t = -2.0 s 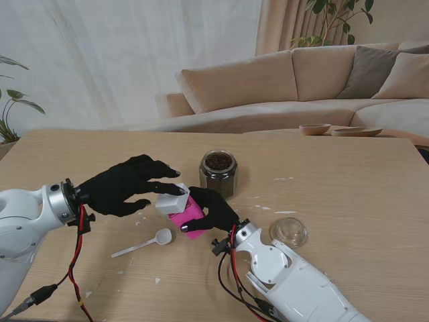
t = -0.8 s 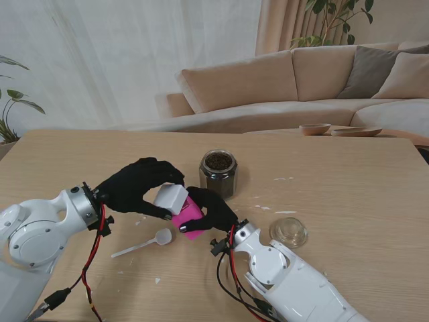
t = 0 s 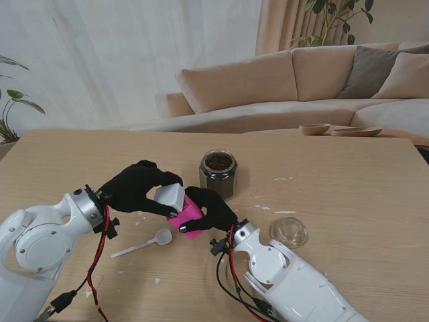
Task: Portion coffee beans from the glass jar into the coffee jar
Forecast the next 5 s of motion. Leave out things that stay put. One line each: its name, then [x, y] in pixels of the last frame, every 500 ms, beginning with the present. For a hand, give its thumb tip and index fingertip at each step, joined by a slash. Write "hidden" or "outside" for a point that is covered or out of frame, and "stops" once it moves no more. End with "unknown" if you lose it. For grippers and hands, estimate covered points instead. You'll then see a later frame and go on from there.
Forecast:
pink square bottle: [186, 215] [186, 213] [188, 212] [194, 211] [203, 209] [209, 209] [215, 209] [218, 209] [221, 210] stops
white square cap: [170, 198] [168, 194] [161, 187] [141, 180] [121, 184] [114, 192] [107, 199] stops
left robot hand: [175, 214]/[182, 184] [174, 211]/[178, 179] [168, 203]/[170, 172] [150, 193]/[148, 167] [133, 193]/[125, 171] [124, 199]/[116, 179] [119, 205]/[111, 187] [127, 216]/[124, 195] [135, 227]/[136, 204] [140, 237]/[144, 218] [143, 245]/[149, 234]
right robot hand: [182, 229]/[187, 189] [182, 227]/[187, 188] [185, 226]/[190, 188] [192, 225]/[198, 186] [200, 223]/[208, 185] [206, 223]/[216, 185] [212, 223]/[222, 185] [214, 224]/[225, 186] [217, 225]/[229, 186] stops

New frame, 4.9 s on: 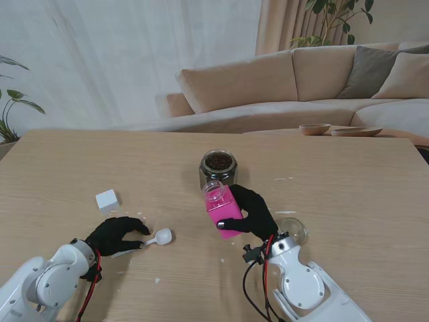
white plastic scoop: [146, 243] [146, 244] [146, 245] [147, 245] [149, 245] [151, 245] [153, 241] [153, 235] [156, 211] [176, 170] [197, 156]
left robot hand: [142, 245]/[149, 233] [144, 248]/[148, 237] [147, 249]/[151, 240] [149, 247]/[151, 241] [149, 247]/[151, 241] [149, 247]/[152, 241] [149, 243]/[152, 237] [149, 238]/[152, 231] [152, 215]/[153, 208] [171, 174]/[172, 167] [191, 159]/[192, 153]

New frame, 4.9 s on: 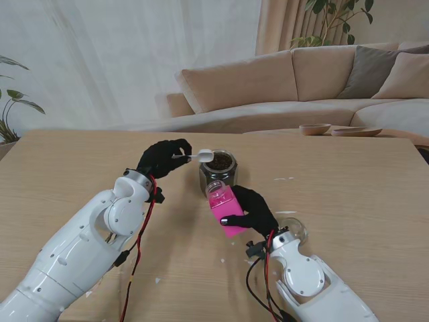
white plastic scoop: [195, 156] [206, 157] [208, 158] [208, 159] [208, 160] [211, 165] [211, 162] [209, 155] [205, 152] [201, 153] [197, 163]
left robot hand: [189, 160]/[190, 153] [200, 158]/[202, 152] [203, 160]/[206, 154] [203, 160]/[206, 154] [204, 161]/[207, 155] [206, 166]/[208, 159] [206, 163]/[208, 157] [203, 157]/[205, 151] [200, 155]/[201, 149] [195, 157]/[196, 151] [191, 167]/[192, 161]

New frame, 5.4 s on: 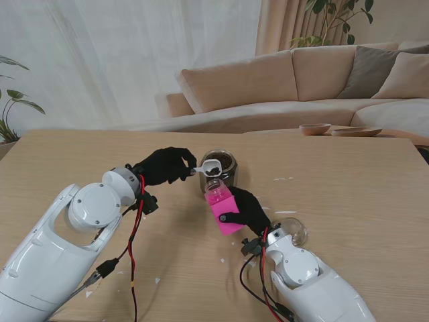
white plastic scoop: [200, 169] [200, 170] [201, 173] [202, 176] [201, 176] [201, 177] [202, 177] [203, 177] [204, 176] [203, 170] [206, 154]
left robot hand: [193, 172]/[195, 166] [193, 174]/[195, 167] [194, 176]/[196, 169] [195, 178]/[198, 171] [195, 179]/[197, 172] [195, 181]/[197, 173] [195, 180]/[197, 173] [196, 180]/[198, 172] [196, 179]/[199, 172] [195, 173]/[197, 166] [200, 157]/[201, 150]

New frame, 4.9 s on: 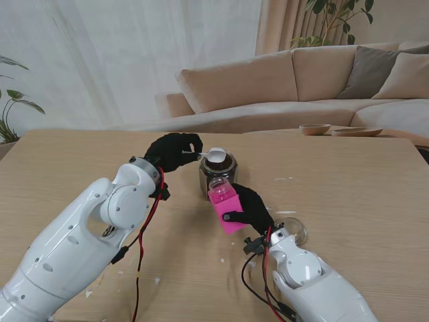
pink square bottle: [227, 206] [231, 203] [232, 203] [232, 203] [232, 203] [232, 203] [232, 203] [231, 203] [228, 205] [223, 209] [218, 211]
white plastic scoop: [206, 154] [208, 155] [206, 155] [205, 156] [208, 160] [210, 163] [209, 161] [207, 157] [204, 152] [194, 155] [185, 164]
left robot hand: [200, 157]/[200, 150] [203, 156]/[205, 150] [201, 156]/[204, 149] [201, 157]/[204, 150] [203, 161]/[207, 154] [205, 164]/[208, 157] [204, 163]/[206, 156] [202, 159]/[204, 152] [199, 154]/[199, 148] [188, 158]/[189, 151] [178, 167]/[180, 160]
right robot hand: [225, 217]/[233, 184] [229, 215]/[238, 183] [229, 214]/[239, 183] [230, 214]/[239, 183] [230, 214]/[239, 183] [230, 214]/[239, 182] [230, 214]/[239, 183] [229, 215]/[238, 183] [227, 216]/[235, 185] [221, 222]/[228, 188] [216, 224]/[222, 190]

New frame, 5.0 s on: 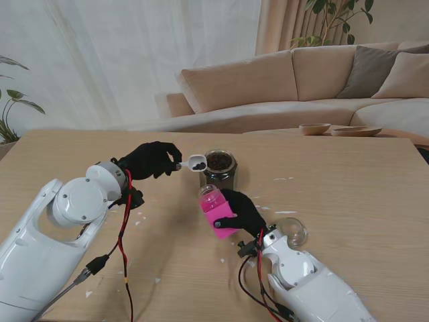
white plastic scoop: [185, 164] [190, 170] [191, 174] [192, 177] [192, 179] [192, 180] [194, 180] [195, 178] [196, 165] [201, 149] [204, 147]
left robot hand: [178, 167]/[180, 160] [182, 174]/[184, 167] [184, 177]/[186, 170] [186, 180]/[188, 173] [186, 182]/[187, 175] [185, 183]/[187, 176] [186, 182]/[188, 176] [187, 181]/[189, 174] [190, 168]/[191, 161] [196, 151]/[197, 144] [200, 148]/[202, 141]
right robot hand: [216, 224]/[222, 190] [213, 224]/[219, 191] [214, 222]/[220, 190] [214, 221]/[220, 189] [214, 220]/[220, 189] [215, 220]/[221, 188] [215, 220]/[221, 188] [215, 220]/[221, 188] [216, 220]/[222, 188] [218, 218]/[226, 187] [221, 217]/[229, 186]

